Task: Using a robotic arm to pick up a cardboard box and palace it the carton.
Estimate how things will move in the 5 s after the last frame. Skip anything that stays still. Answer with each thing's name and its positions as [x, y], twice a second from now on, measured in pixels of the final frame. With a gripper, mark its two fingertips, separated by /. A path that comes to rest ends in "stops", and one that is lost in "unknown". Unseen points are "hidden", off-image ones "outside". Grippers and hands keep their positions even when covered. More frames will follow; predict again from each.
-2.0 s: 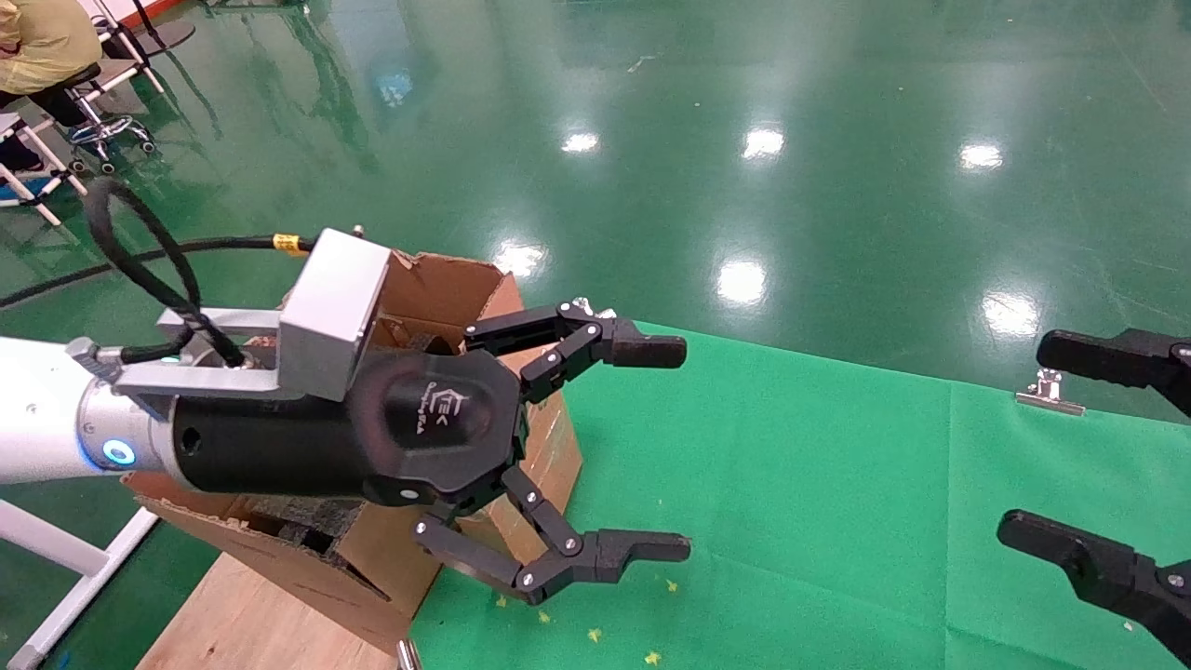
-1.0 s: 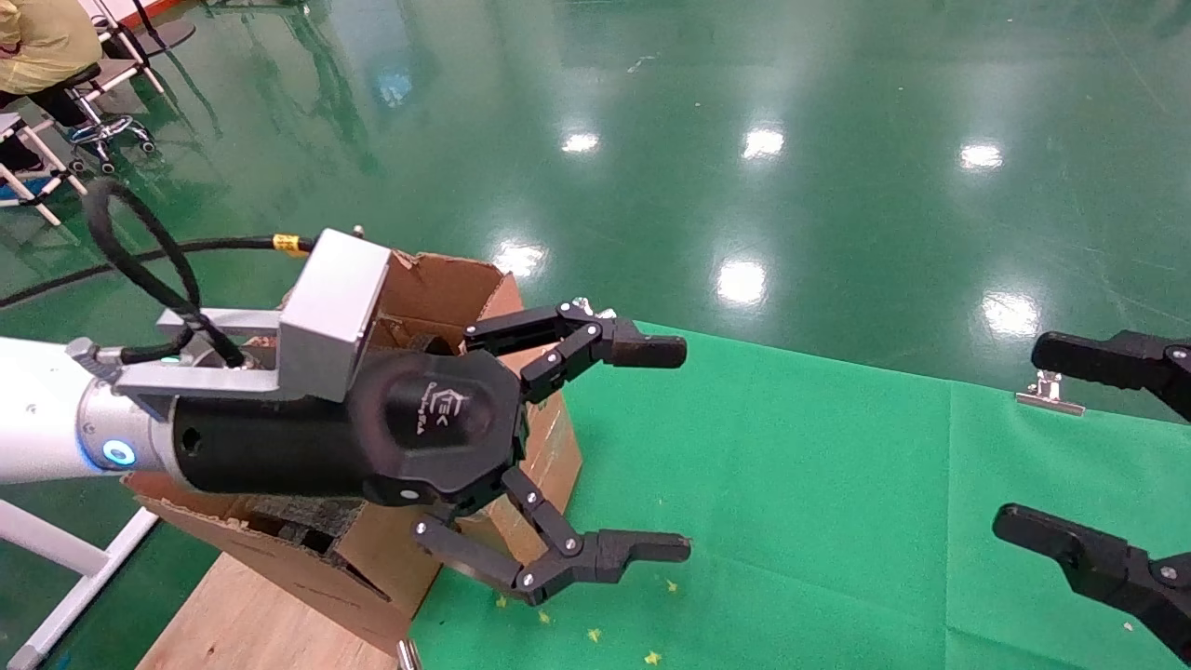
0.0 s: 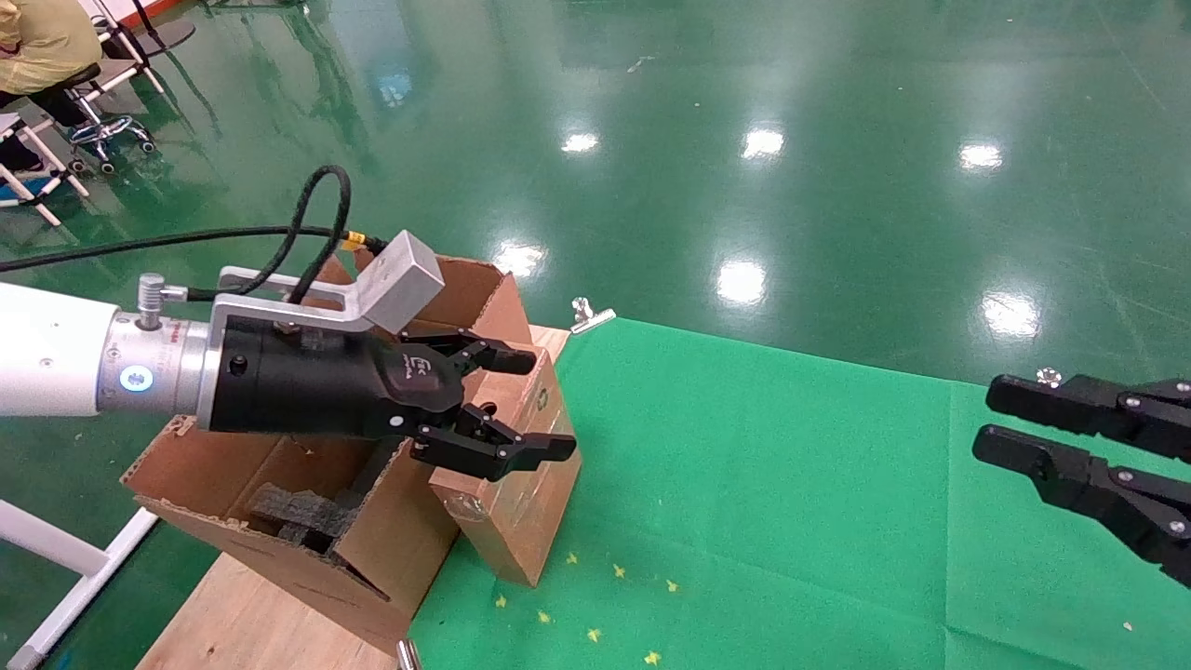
small taped cardboard box: [506, 462] [506, 462] [506, 462] [506, 462] [507, 462] [514, 443] [532, 339] [342, 149] [251, 324] [262, 376] [272, 387]
robot's left gripper: [563, 460]/[539, 384] [543, 416]/[502, 369] [540, 440]/[492, 401] [538, 460]/[491, 418] [537, 458]/[495, 421] [535, 451]/[508, 428] [520, 321]/[508, 313] [339, 159]/[327, 154] [250, 283]/[239, 279] [248, 337]/[237, 333] [255, 351]/[244, 347]

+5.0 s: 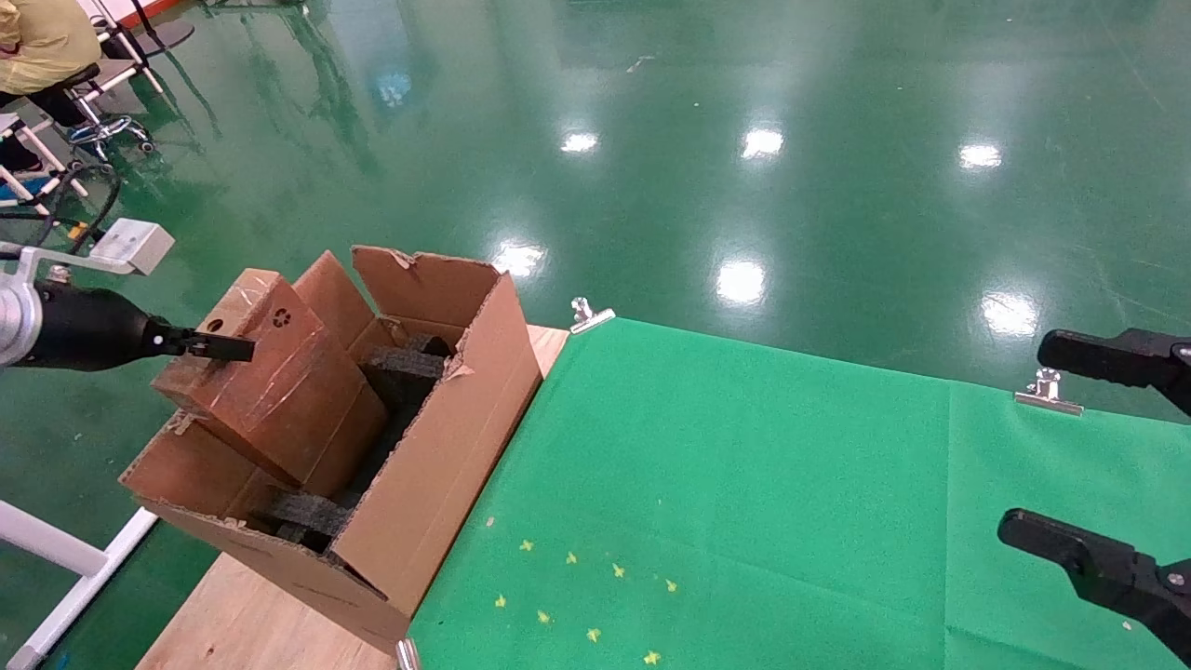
small taped cardboard box: [272, 387] [279, 387] [298, 398] [310, 409] [316, 419] [321, 428] [333, 439] [347, 449] [355, 456] stops
robot's left gripper: [255, 351]/[244, 347] [264, 358]/[253, 354] [292, 381]/[282, 378] [311, 397]/[303, 394] [324, 413]/[316, 410] [329, 424]/[322, 421] [329, 426]/[321, 423] [330, 422]/[312, 417] [335, 399]/[297, 389] [345, 304]/[297, 302] [368, 232]/[338, 255]

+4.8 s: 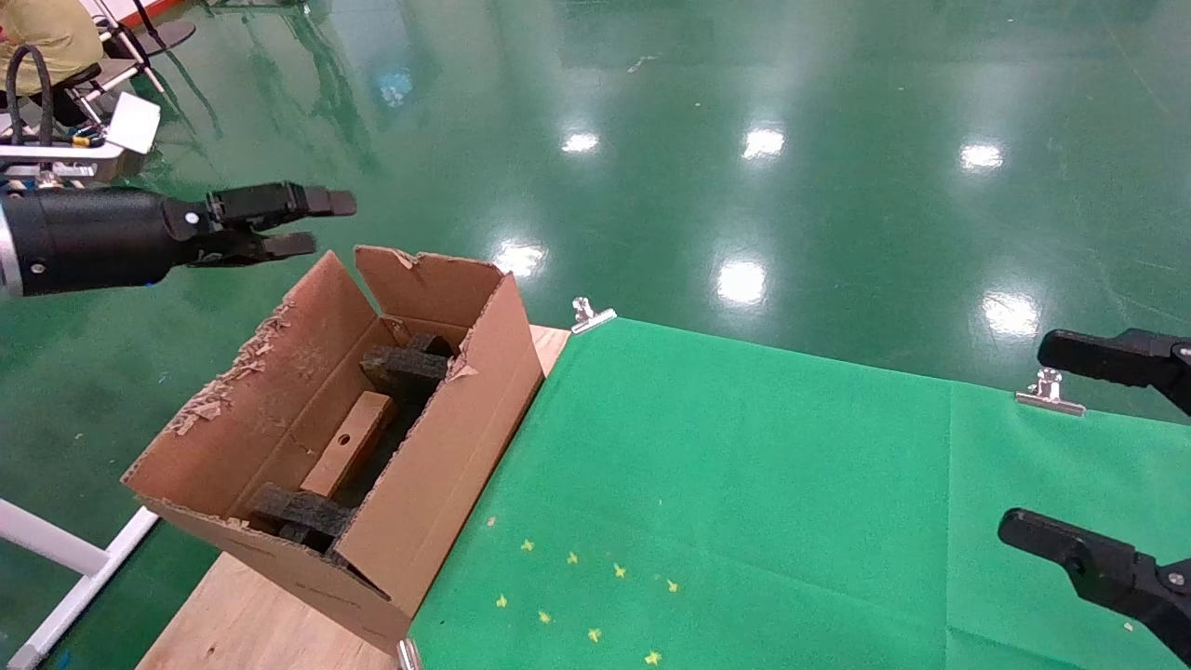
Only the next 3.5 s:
robot's left gripper: [361, 251]/[323, 265] [376, 228]/[348, 250] [427, 232]/[396, 228] [504, 270]/[476, 231] [590, 366]/[573, 279] [670, 555]/[673, 393] [687, 619]/[696, 431] [682, 600]/[690, 420]

